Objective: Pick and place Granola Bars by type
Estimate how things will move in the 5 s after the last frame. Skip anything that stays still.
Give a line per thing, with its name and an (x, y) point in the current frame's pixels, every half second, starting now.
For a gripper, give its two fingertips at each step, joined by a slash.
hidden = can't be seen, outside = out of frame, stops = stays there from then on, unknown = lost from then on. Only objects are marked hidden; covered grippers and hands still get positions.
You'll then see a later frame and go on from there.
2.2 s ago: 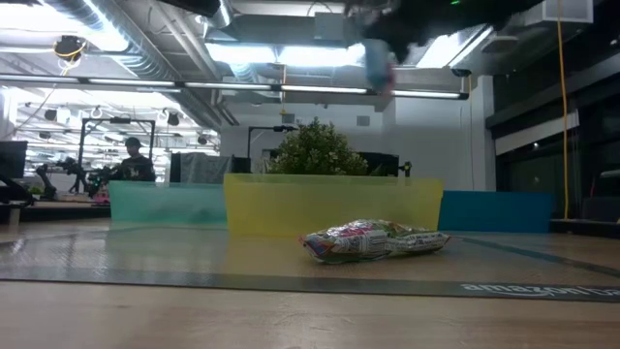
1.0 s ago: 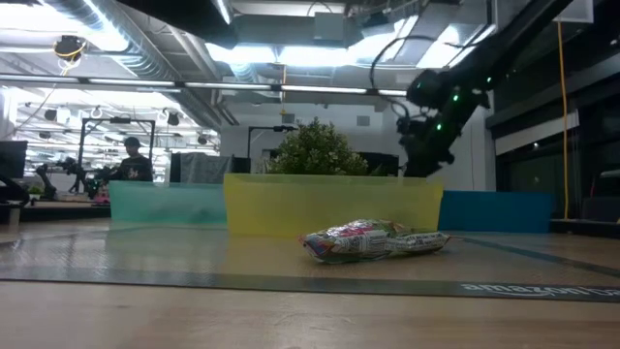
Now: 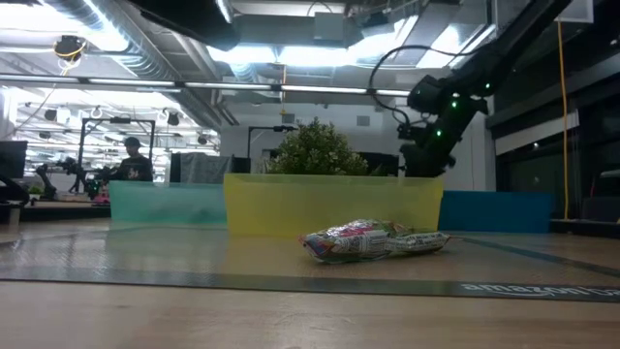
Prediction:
green and silver granola bar: (375, 241) (375, 241) (375, 241) (375, 241) (379, 233) (390, 213) (400, 193) (407, 181) hidden hidden hidden
robot's left gripper: (233, 48)/(237, 46) (280, 136)/(281, 137) (314, 173)/(316, 172) (334, 179)/(338, 172) (348, 245)/(350, 257) (348, 238)/(354, 248) (348, 241)/(350, 246) (357, 116)/(357, 115) outside outside outside
robot's right gripper: (402, 191)/(411, 190) (402, 136)/(411, 135) (410, 110)/(415, 112) (419, 56)/(422, 63) (422, 24)/(422, 34) (421, 28)/(420, 38) (420, 29)/(419, 38) (418, 46)/(416, 54) outside/(388, 11) outside outside

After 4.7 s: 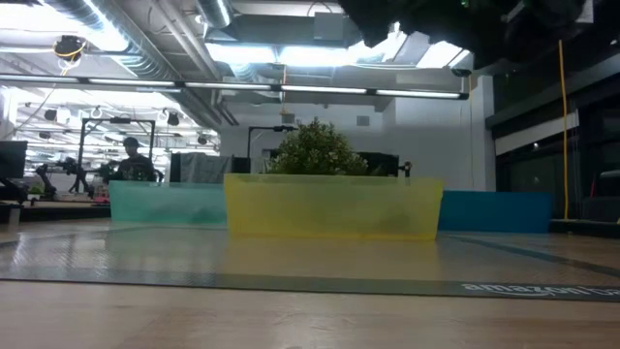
green and silver granola bar: hidden hidden (303, 1) (309, 0) (339, 40) (425, 87) (453, 143) (449, 187) hidden hidden hidden
robot's right gripper: outside outside outside outside (341, 10)/(338, 15) (432, 53)/(432, 55) (458, 138)/(460, 138) (439, 163)/(442, 163) (435, 132)/(449, 133) (441, 64)/(438, 78) (468, 41)/(465, 44)

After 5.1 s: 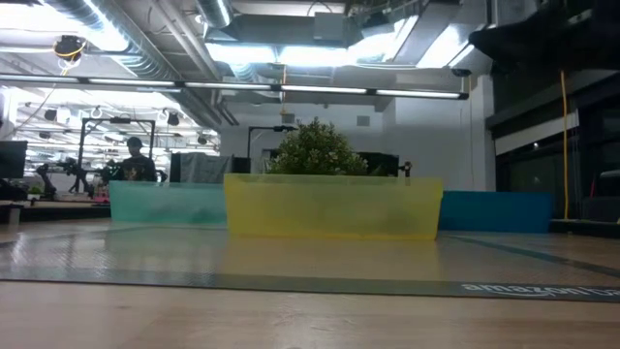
robot's left gripper: outside (231, 73)/(231, 73) (194, 115)/(194, 115) (180, 94)/(180, 94) (171, 95)/(171, 95) (164, 87)/(164, 87) stops
robot's right gripper: (468, 40)/(467, 41) (473, 31)/(473, 31) (485, 47)/(485, 47) (479, 90)/(479, 90) (479, 91)/(479, 91) (478, 91)/(478, 91) (483, 82)/(483, 82) (512, 19)/(511, 19) (520, 66)/(520, 66) (498, 77)/(498, 78) (497, 87)/(496, 87)

